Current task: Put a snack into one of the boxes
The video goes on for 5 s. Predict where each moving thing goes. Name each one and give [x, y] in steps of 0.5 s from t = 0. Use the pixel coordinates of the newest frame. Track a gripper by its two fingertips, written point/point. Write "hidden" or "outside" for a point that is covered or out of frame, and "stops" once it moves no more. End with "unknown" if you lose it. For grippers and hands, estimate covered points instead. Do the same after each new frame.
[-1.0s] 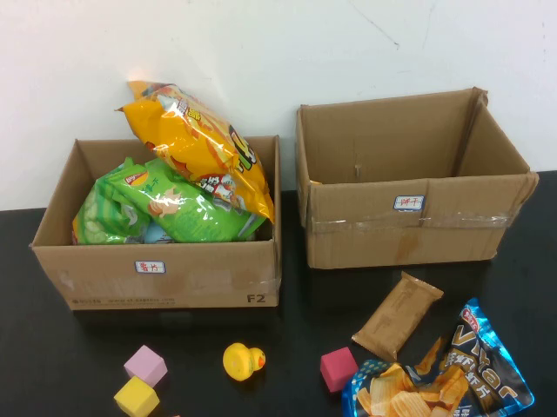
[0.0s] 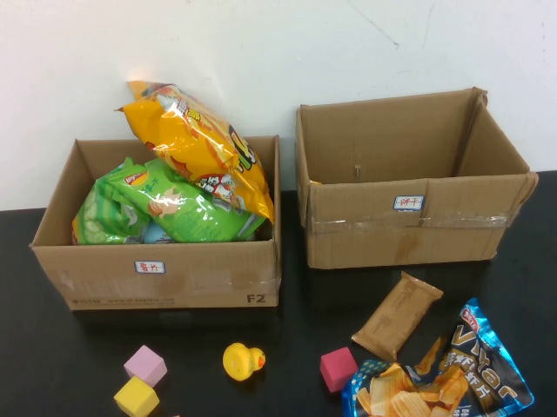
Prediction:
blue chip bag: [438, 377] [438, 377] [438, 377] [438, 377] [438, 377] [433, 386] [305, 231] [145, 169] [136, 168] [164, 183] [191, 198]
orange snack bag: [199, 149] [199, 149] [199, 149] [199, 149] [199, 149] [199, 149] [199, 149] [199, 149] [204, 147] [209, 144] [214, 141]
green chip bag: [180, 202] [180, 202] [180, 202] [180, 202] [180, 202] [180, 202] [180, 202] [180, 202] [183, 200] [186, 197] [189, 195]
black robot gripper: outside outside outside outside [453, 415]/[430, 401] [419, 415]/[406, 396] [327, 301]/[305, 242] [156, 230]/[138, 173] [142, 205]/[125, 155] [166, 192]/[151, 149] [191, 178]/[178, 142]

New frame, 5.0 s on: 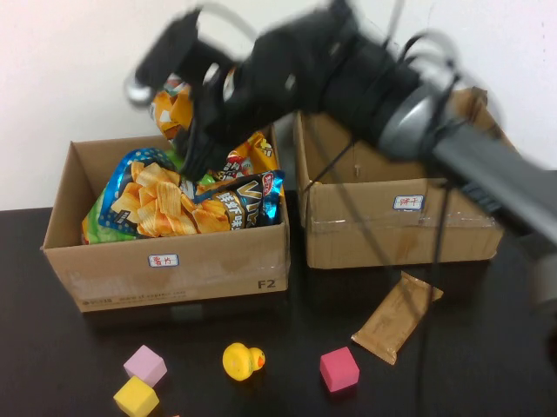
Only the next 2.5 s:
black robot gripper: [191, 178]/[178, 142] [246, 133]/[245, 98] [409, 222]/[373, 155] outside outside outside

